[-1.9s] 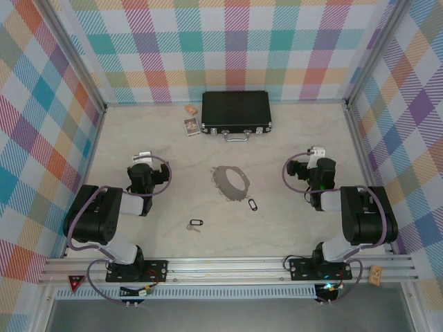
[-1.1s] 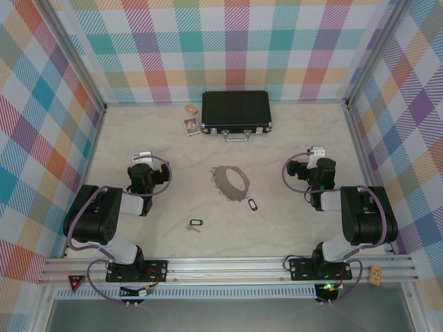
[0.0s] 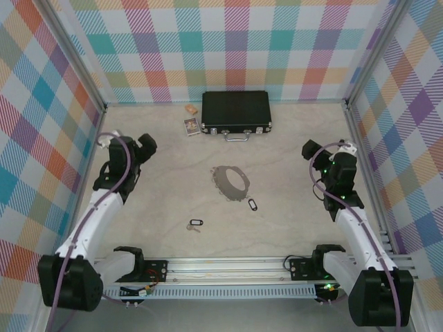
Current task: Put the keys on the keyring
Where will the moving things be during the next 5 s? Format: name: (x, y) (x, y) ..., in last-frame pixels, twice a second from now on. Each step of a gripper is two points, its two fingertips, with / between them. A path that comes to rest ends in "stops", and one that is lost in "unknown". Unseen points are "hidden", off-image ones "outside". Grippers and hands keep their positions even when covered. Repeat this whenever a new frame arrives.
metal keyring plate with rings and tag: (231, 183) (231, 183) (231, 183) (231, 183) (231, 183) (231, 183) (231, 183) (230, 182) (232, 185) (222, 174) (221, 173)
robot's left gripper: (126, 156)/(145, 140) (158, 184)/(177, 173) (186, 197)/(205, 193) (227, 204)/(235, 206) (237, 200)/(244, 203) (236, 200)/(242, 203) (238, 198)/(242, 200) (237, 199)/(238, 199) (232, 178)/(232, 178) (211, 161)/(211, 161) (211, 154)/(211, 154)
robot's right gripper: (311, 143)/(330, 155) (264, 152)/(283, 155) (255, 161)/(273, 162) (255, 161)/(274, 162) (257, 161)/(276, 163) (257, 161)/(276, 163) (256, 161)/(276, 164) (256, 162)/(275, 164) (255, 162)/(273, 164) (251, 164)/(266, 160) (246, 162)/(260, 155)

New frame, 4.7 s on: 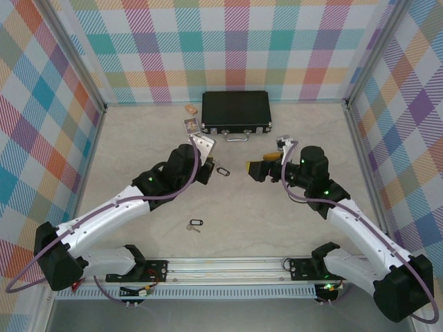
metal keyring plate with rings and tag: (215, 167) (225, 177) (234, 181) (232, 178) (228, 187) (231, 184) (236, 182) (234, 184) (236, 185) (239, 186) (239, 187)
robot's left gripper: (208, 156)/(208, 156) (218, 158)/(218, 158) (231, 161)/(231, 161) (232, 166)/(232, 166) (229, 163)/(229, 163) (226, 164)/(226, 164) (233, 165)/(233, 165) (235, 164)/(235, 164) (236, 164)/(236, 164) (229, 154)/(231, 158) (230, 164)/(232, 169)
robot's right gripper: (247, 164)/(263, 158) (243, 163)/(252, 157) (241, 164)/(245, 160) (241, 165)/(243, 160) (243, 167)/(246, 162) (241, 170)/(243, 166) (238, 167)/(238, 164) (238, 167)/(238, 164) (238, 166)/(238, 166) (240, 170)/(241, 169) (240, 170)/(240, 170)

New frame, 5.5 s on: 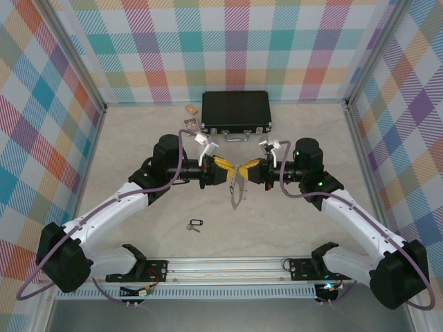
metal keyring plate with rings and tag: (237, 188) (230, 188) (230, 189) (235, 189) (229, 185) (220, 177) (203, 168) (186, 159) (179, 159) stops
key with black tag: (195, 225) (195, 225) (195, 225) (195, 225) (195, 225) (195, 225) (195, 225) (195, 225) (195, 225) (197, 222) (211, 197)
robot's left gripper: (232, 167)/(234, 171) (233, 169)/(234, 172) (233, 169)/(234, 171) (234, 170)/(234, 170) (231, 168)/(231, 168) (222, 158)/(222, 158) (191, 141)/(191, 141) (167, 138)/(167, 138) (163, 138)/(163, 138) stops
robot's right gripper: (240, 171)/(240, 171) (239, 172)/(239, 172) (237, 174)/(237, 174) (237, 173)/(237, 173) (240, 174)/(246, 164) (242, 178)/(251, 169) (216, 209)/(220, 205) (188, 221)/(192, 218) (187, 224)/(192, 222) (190, 223)/(190, 223) (210, 196)/(210, 196)

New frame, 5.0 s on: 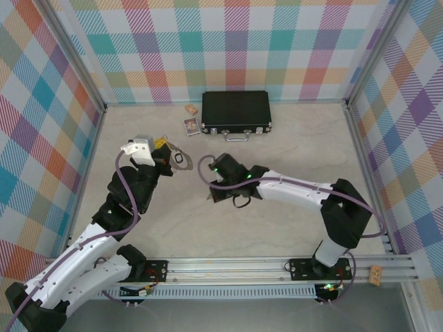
metal keyring plate with rings and tag: (179, 157) (180, 160) (181, 163) (182, 167) stops
key with black tag: (213, 196) hidden hidden (257, 214) (257, 215) (257, 210) hidden hidden (256, 206) stops
robot's left gripper: (163, 139)/(163, 139) (165, 139)/(166, 139) (167, 144)/(167, 144) (169, 148)/(169, 148) (171, 149)/(171, 149) stops
robot's right gripper: (214, 192)/(214, 192) (244, 188)/(244, 188) (254, 207)/(254, 207) (260, 219)/(260, 219) (259, 218)/(259, 218) (255, 209)/(256, 209) (252, 207)/(258, 204) (254, 206)/(261, 204) (257, 213)/(263, 212) (256, 212)/(260, 210) (257, 210)/(258, 210)

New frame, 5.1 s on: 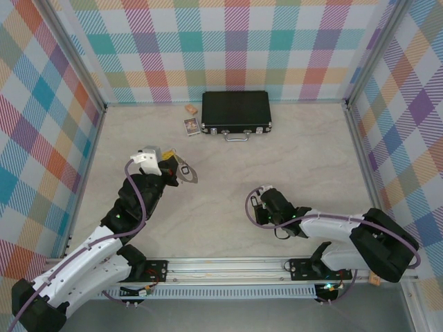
metal keyring plate with rings and tag: (185, 169) (184, 172) (188, 174) (200, 178) (212, 181) (220, 184) (227, 188) (228, 193) (227, 192) (230, 192) (233, 194)
key with black tag: (256, 205) hidden hidden hidden (244, 185) (244, 183) (244, 182) (244, 181) hidden hidden hidden
robot's left gripper: (172, 152)/(172, 152) (171, 155)/(171, 155) (172, 156)/(172, 156) (189, 161)/(189, 162) (205, 163)/(205, 163) (217, 163)/(217, 163) (225, 174)/(225, 174) (227, 178)/(227, 178) (225, 177)/(225, 177) (225, 177)/(225, 177) (230, 180)/(230, 181)
robot's right gripper: (257, 209)/(257, 209) (251, 204)/(251, 204) (251, 206)/(251, 206) (247, 189)/(247, 189) (246, 184)/(246, 184) (244, 183)/(244, 182) (245, 180)/(245, 180) (244, 180)/(244, 179) (248, 172)/(248, 172) (251, 171)/(251, 171) (248, 179)/(248, 178)

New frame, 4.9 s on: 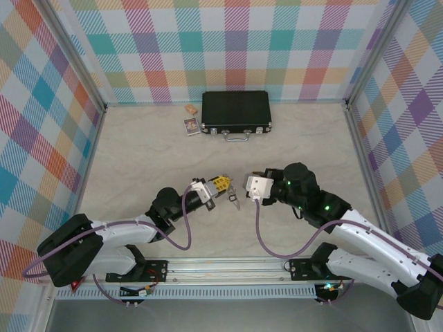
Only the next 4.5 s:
robot's right gripper: (248, 178)/(248, 178) (241, 181)/(241, 181) (239, 182)/(239, 182) stops

